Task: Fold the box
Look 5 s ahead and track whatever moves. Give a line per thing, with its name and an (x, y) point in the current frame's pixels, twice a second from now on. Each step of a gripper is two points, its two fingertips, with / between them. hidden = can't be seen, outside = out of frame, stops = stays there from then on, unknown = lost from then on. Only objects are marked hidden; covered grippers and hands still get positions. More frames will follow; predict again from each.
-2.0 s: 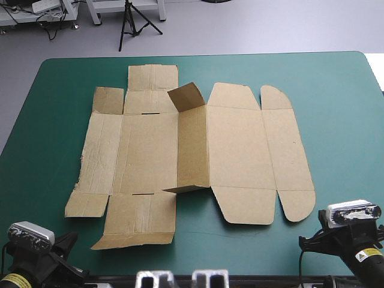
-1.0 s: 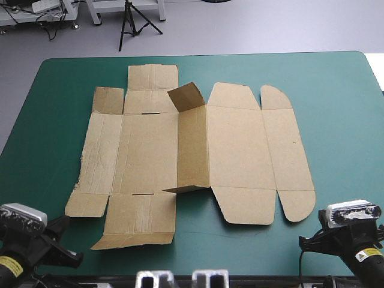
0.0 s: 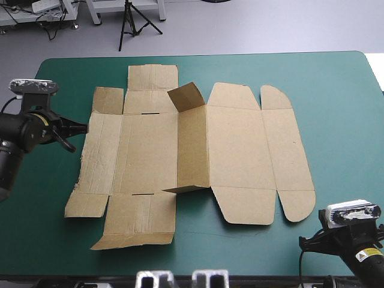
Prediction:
brown cardboard box: (189, 154) (189, 154) (189, 154) (189, 154) (189, 154) (189, 154) (189, 153) (190, 153) (189, 153) (205, 156) (217, 167)
left gripper: (49, 122)/(54, 125) (50, 129)/(52, 132) (52, 136)/(50, 139) (53, 143)/(48, 146) (73, 160)/(69, 165) (84, 170)/(78, 176) (94, 171)/(88, 180) (105, 172)/(102, 175) (105, 158)/(102, 162) (125, 135)/(122, 138) (150, 127)/(147, 129)

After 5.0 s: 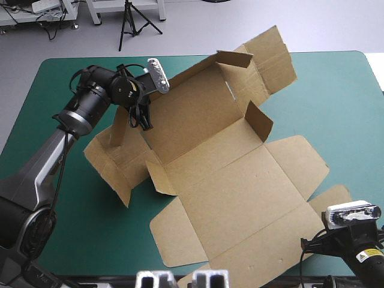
brown cardboard box: (217, 167) (210, 177) (214, 189) (215, 189) (215, 189) (215, 189) (211, 189) stops
left gripper: (150, 127)/(147, 129) (167, 113)/(167, 110) (177, 121)/(176, 117) (180, 120)/(179, 116) stops
right gripper: (322, 213)/(326, 212) (322, 213)/(327, 211) (326, 202)/(331, 200) (333, 146)/(337, 142) (328, 108)/(331, 104) (315, 84)/(317, 78) (299, 117)/(300, 111) (289, 129)/(290, 124) (276, 151)/(277, 147) (276, 154)/(279, 150) (274, 155)/(278, 150)

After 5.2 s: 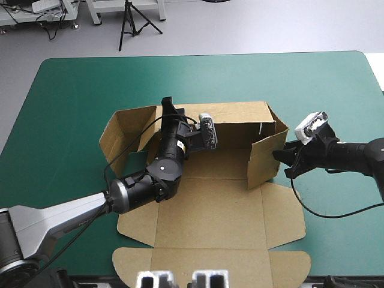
brown cardboard box: (208, 190) (208, 189) (214, 186) (215, 184) (214, 184) (214, 184) (214, 184) (216, 187) (219, 190) (220, 189) (221, 187)
left gripper: (182, 121)/(181, 117) (182, 121)/(181, 116) (185, 119)/(184, 115) (184, 118)/(184, 113) (190, 119)/(191, 101) (209, 136)/(213, 120) (229, 152)/(235, 139) (144, 103)/(157, 100) (64, 76)/(78, 80) (53, 83)/(65, 85) (63, 92)/(75, 96)
right gripper: (273, 155)/(277, 149) (258, 155)/(266, 148) (261, 134)/(270, 131) (259, 126)/(268, 125) (259, 126)/(268, 125) (259, 126)/(268, 125) (259, 126)/(268, 125) (262, 126)/(270, 125) (266, 123)/(273, 122) (263, 122)/(271, 120) (256, 121)/(265, 118)

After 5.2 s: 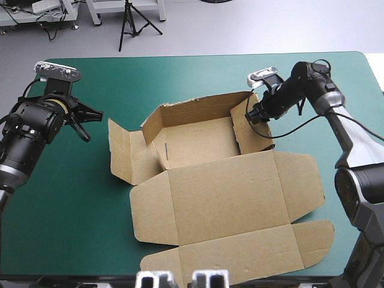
brown cardboard box: (221, 186) (221, 186) (221, 186) (221, 186) (222, 181) (215, 161) (200, 135) (200, 121) (207, 120) (212, 120) (213, 118)
left gripper: (67, 96)/(78, 100) (69, 114)/(72, 122) (72, 128)/(71, 137) (77, 133)/(77, 139) (77, 129)/(77, 134) (67, 121)/(67, 125) (64, 108)/(65, 112) (98, 91)/(98, 96) (120, 90)/(120, 94) (129, 91)/(129, 95) (130, 91)/(131, 96)
right gripper: (253, 121)/(263, 118) (259, 110)/(271, 108) (260, 112)/(274, 110) (256, 126)/(267, 123) (257, 121)/(264, 118) (268, 97)/(275, 95) (277, 72)/(285, 72) (272, 61)/(280, 61) (269, 60)/(276, 60) (267, 60)/(275, 60) (266, 61)/(273, 61)

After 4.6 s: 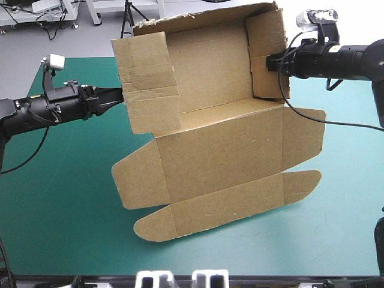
brown cardboard box: (213, 119) (214, 118) (207, 116) (196, 125) (192, 137) (188, 148) (184, 154) (189, 159) (199, 176) (203, 182) (202, 181)
left gripper: (130, 91)/(131, 95) (130, 91)/(131, 96) (130, 91)/(130, 97) (130, 92)/(131, 98) (126, 102)/(127, 107) (124, 105)/(125, 111) (115, 108)/(116, 113) (120, 112)/(118, 117) (141, 121)/(137, 123) (154, 123)/(145, 124) (160, 121)/(147, 122)
right gripper: (267, 61)/(274, 61) (266, 61)/(273, 61) (261, 62)/(268, 62) (248, 69)/(256, 68) (238, 78)/(245, 77) (227, 86)/(234, 85) (219, 90)/(226, 89) (224, 98)/(231, 96) (239, 117)/(245, 116) (244, 124)/(252, 123) (243, 124)/(253, 122)

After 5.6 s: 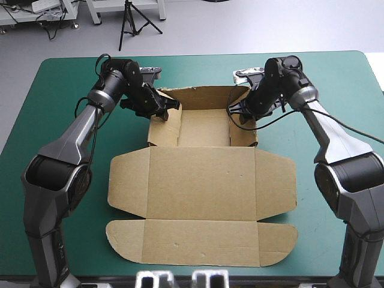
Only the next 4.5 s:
brown cardboard box: (202, 179) (204, 177) (205, 176) (205, 176) (205, 176) (222, 175) (298, 161) (314, 161) (314, 165) (314, 166)
left gripper: (167, 119)/(150, 118) (160, 103)/(148, 104) (138, 99)/(131, 102) (102, 138)/(98, 143) (81, 166)/(79, 173) (76, 188)/(75, 195) (70, 187)/(68, 194) (68, 186)/(67, 194) (68, 186)/(67, 193) (73, 211)/(76, 216)
right gripper: (241, 123)/(255, 121) (242, 108)/(256, 106) (242, 104)/(255, 102) (241, 111)/(255, 109) (242, 115)/(255, 112) (254, 111)/(261, 109) (354, 111)/(361, 112) (377, 104)/(383, 106) (379, 95)/(383, 97) (335, 152)/(344, 149)

